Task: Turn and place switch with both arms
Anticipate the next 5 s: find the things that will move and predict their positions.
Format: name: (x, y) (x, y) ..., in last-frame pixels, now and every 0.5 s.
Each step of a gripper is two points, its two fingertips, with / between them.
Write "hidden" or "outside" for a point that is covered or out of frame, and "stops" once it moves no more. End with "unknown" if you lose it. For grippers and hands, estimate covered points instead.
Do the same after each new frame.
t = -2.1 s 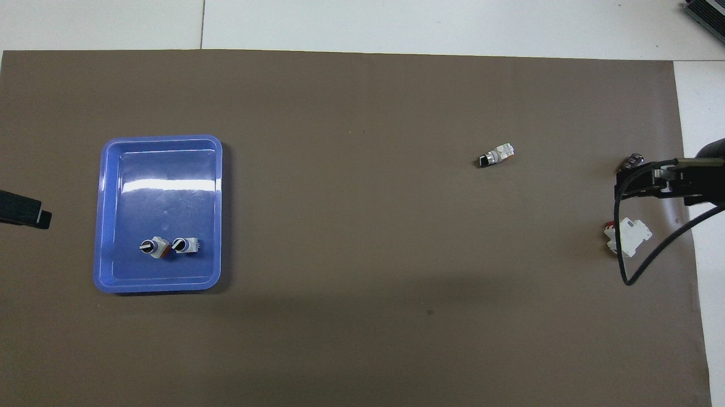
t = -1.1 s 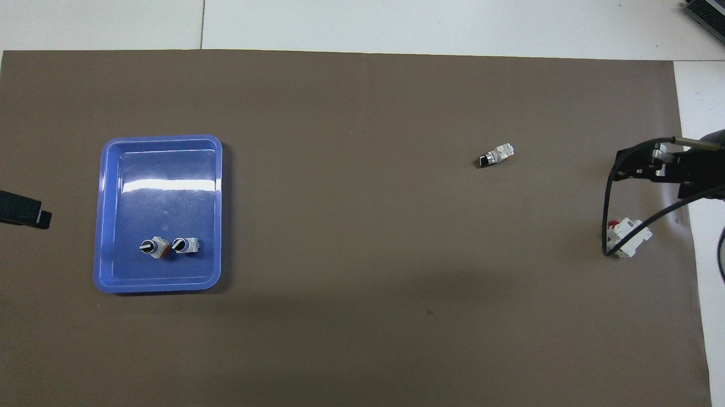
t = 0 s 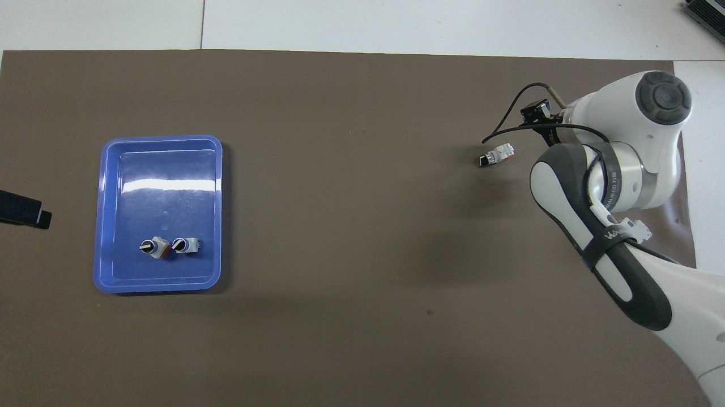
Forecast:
white rotary switch with black knob: (496, 155) (496, 155) (496, 155) (499, 154) (486, 128) (393, 122) (289, 153) (241, 201) stops
robot's left gripper: (41, 220)/outside (41, 220)/outside (41, 220)/outside (41, 220)/outside (41, 220)/outside (50, 222)/outside (120, 225)/(59, 228) (167, 203)/(121, 237) (183, 174)/(144, 226) (197, 179)/(151, 223) (212, 203)/(165, 207)
robot's right gripper: (544, 161)/(521, 126) (516, 168)/(498, 135) (504, 163)/(496, 146) (504, 154)/(496, 141) (487, 137)/(484, 117) (390, 139)/(390, 115) (282, 172)/(282, 146) (243, 216)/(241, 191) stops

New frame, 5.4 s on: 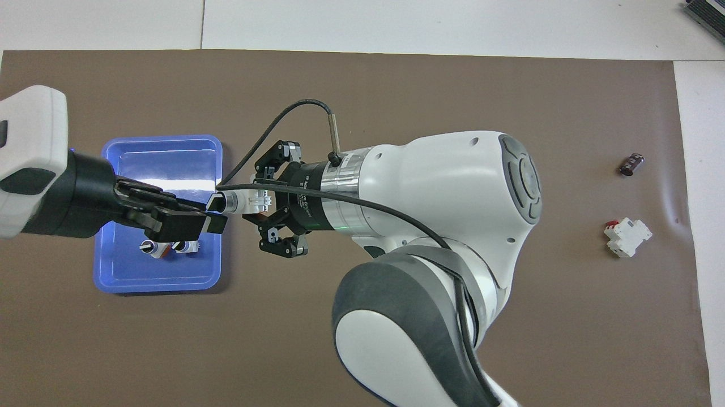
robot's left gripper: (220, 223)/(201, 211) (211, 214)/(200, 205) (217, 205)/(204, 194) (222, 204)/(211, 194) (223, 207)/(214, 199) (221, 203)/(216, 198) (220, 203)/(216, 200) (221, 204)/(216, 205) (228, 205)/(224, 210) (229, 202)/(226, 209) (230, 199)/(228, 207)

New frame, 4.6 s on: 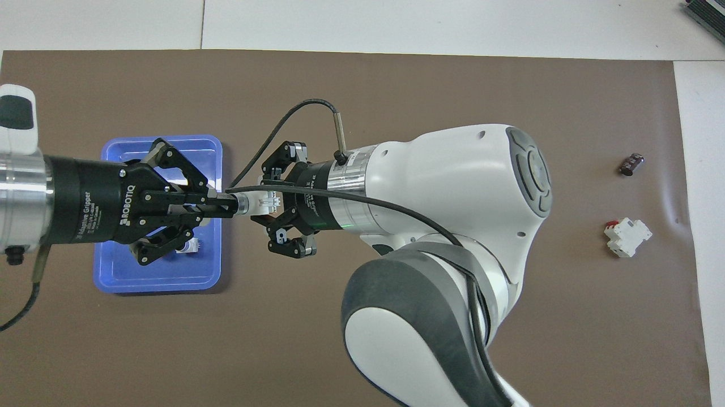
white rotary switch with black knob: (249, 203) (250, 202) (250, 202) (242, 197) (221, 183) (196, 186) (178, 198) (172, 207) (170, 214) (163, 213) (174, 214)
robot's left gripper: (230, 200)/(227, 208) (229, 199)/(228, 207) (229, 198)/(229, 207) (227, 199)/(227, 208) (201, 178)/(201, 186) (178, 180)/(178, 186) (164, 195)/(162, 200) (163, 203)/(159, 206) (159, 211)/(154, 213) (151, 213)/(145, 213) (160, 212)/(143, 211)
robot's right gripper: (252, 217)/(250, 192) (253, 217)/(250, 192) (253, 217)/(251, 192) (254, 221)/(250, 184) (279, 243)/(257, 181) (382, 240)/(334, 202) (494, 194)/(438, 177) (558, 168)/(501, 157) (647, 164)/(587, 159) (702, 175)/(637, 173) (714, 179)/(647, 180)

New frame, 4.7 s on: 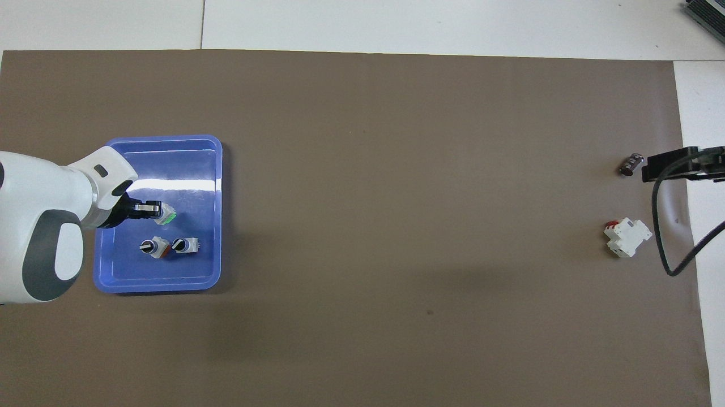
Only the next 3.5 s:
white rotary switch with black knob: (163, 213) (182, 216) (197, 218) stops
robot's left gripper: (153, 211)/(148, 211) (165, 212)/(133, 210) (121, 206)/(68, 204) (95, 190)/(31, 180) (74, 191)/(7, 179) (56, 215)/outside (50, 213)/outside (45, 214)/outside
robot's right gripper: (715, 174)/(648, 175) (712, 183)/(646, 185) (701, 198)/(637, 197) stops

